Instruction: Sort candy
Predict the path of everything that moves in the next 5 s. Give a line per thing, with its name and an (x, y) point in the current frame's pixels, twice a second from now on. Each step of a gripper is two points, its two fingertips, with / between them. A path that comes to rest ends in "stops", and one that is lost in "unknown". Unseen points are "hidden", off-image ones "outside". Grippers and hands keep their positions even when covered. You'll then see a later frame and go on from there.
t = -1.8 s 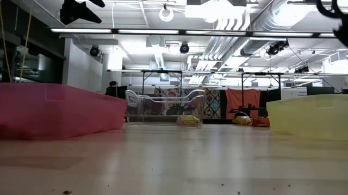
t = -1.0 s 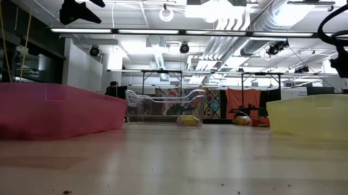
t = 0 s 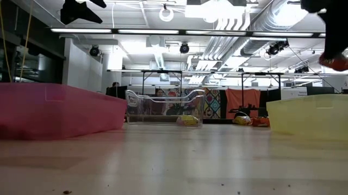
yellow candy packet: hidden hidden hidden hidden hidden hidden (251, 87) (195, 58) (177, 81) (169, 102) (162, 119)
robot's left gripper: (101, 22)/(105, 8) (101, 22)/(105, 8) (103, 18)/(104, 3) (113, 11)/outside (115, 17)/(121, 5) (117, 21)/(123, 11) (112, 18)/(118, 10) (114, 21)/(119, 13) (113, 23)/(117, 16) (113, 23)/(117, 12) (115, 24)/(121, 11)
robot's right gripper: (330, 57)/(331, 57) (332, 69)/(344, 70) (266, 55)/(283, 59) (258, 94)/(272, 98) (268, 113)/(283, 118) (272, 125)/(283, 128) (254, 93)/(255, 93) (198, 63)/(198, 63) (178, 74)/(182, 76) (184, 55)/(192, 64) (309, 20)/(309, 42)

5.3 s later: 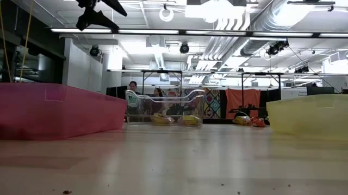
orange candy packet 2: hidden hidden hidden (328, 19) (321, 47) hidden hidden hidden hidden hidden hidden
robot's left gripper: (119, 28)/(125, 16) (121, 32)/(128, 20) (121, 30)/(127, 19) (116, 20)/(121, 6) (115, 15)/outside (115, 13)/outside (9, 6)/outside outside outside outside outside
robot's right gripper: outside outside outside outside (326, 76)/(327, 77) (320, 80)/(335, 82) (275, 68)/(288, 74) (264, 71)/(277, 76) (261, 71)/(273, 77) stops

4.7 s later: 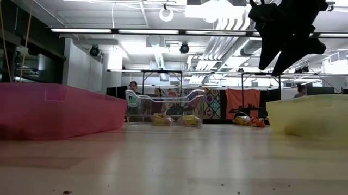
orange candy packet 3: hidden hidden hidden (79, 2) (130, 3) (157, 3) (160, 4) (175, 11) (193, 20) (284, 57) hidden
robot's left gripper: outside outside outside outside (148, 2)/(148, 1) (162, 1)/(162, 0) (163, 0)/outside (162, 4)/outside (127, 23)/(128, 10) (100, 44)/(103, 31) (102, 38)/(104, 23)
robot's right gripper: (261, 71)/(273, 77) (261, 71)/(273, 77) (254, 67)/(266, 74) outside outside outside/(165, 7) outside/(163, 4) outside (167, 4)/(167, 6) (280, 56)/(280, 57) (305, 78)/(311, 82)

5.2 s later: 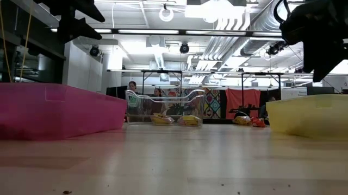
orange candy packet 4: hidden hidden hidden hidden hidden hidden hidden hidden hidden (135, 6) (143, 1)
robot's left gripper: (101, 37)/(104, 22) (90, 28)/(91, 11) (104, 53)/(112, 50) (107, 97)/(116, 94) (106, 116)/(116, 114) (104, 120)/(113, 119) (107, 113)/(107, 113) (109, 64)/(109, 64) (126, 24)/(126, 24) (131, 2)/(131, 2) outside
robot's right gripper: (307, 74)/(316, 82) (261, 40)/(269, 57) (243, 40)/(253, 56) (241, 37)/(251, 53) (238, 41)/(249, 55) (239, 41)/(249, 55) (240, 41)/(250, 55) (234, 32)/(242, 47) outside/(221, 6) outside/(190, 0) outside/(158, 0)

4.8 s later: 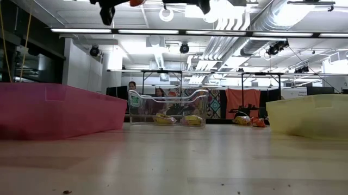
orange candy packet 4: (138, 1) (152, 2) (156, 1) (177, 2) (278, 41) hidden hidden hidden hidden hidden hidden
orange candy packet 5: (258, 122) (258, 122) (258, 122) (258, 122) (258, 122) (258, 122) (258, 122) (258, 122) (258, 122) (259, 122) (251, 77)
robot's left gripper: outside outside outside (128, 5)/outside (112, 31)/(115, 21) (113, 33)/(116, 23) (113, 32)/(115, 23) (112, 29)/(114, 19) (112, 31)/(116, 22) (112, 31)/(116, 22) (105, 17)/(107, 5)
robot's right gripper: outside/(163, 2) outside outside outside (281, 42)/(281, 42) (327, 77)/(329, 79) (294, 56)/(307, 71) (238, 77)/(253, 86) (255, 113)/(269, 115) (254, 127)/(264, 127) (248, 82)/(248, 82)

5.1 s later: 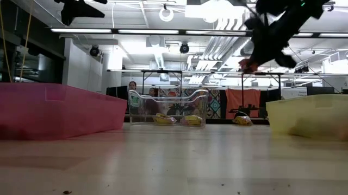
orange candy packet 5: (249, 66) (299, 77) hidden hidden hidden hidden hidden hidden hidden hidden hidden
robot's left gripper: (104, 16)/(106, 4) (107, 18)/(107, 5) (109, 23)/(110, 10) (111, 23)/(114, 12) (130, 37)/(137, 28) (104, 98)/(113, 96) (100, 116)/(110, 115) (110, 106)/(110, 106) (127, 45)/(127, 45) (138, 5)/(138, 5) outside
robot's right gripper: (248, 71)/(249, 71) (315, 78)/(315, 78) (311, 84)/(321, 88) (222, 7)/(227, 31) (205, 1)/(208, 19) (207, 20)/(213, 34) (210, 30)/(217, 44) (211, 34)/(218, 47) (208, 21)/(213, 37) outside outside

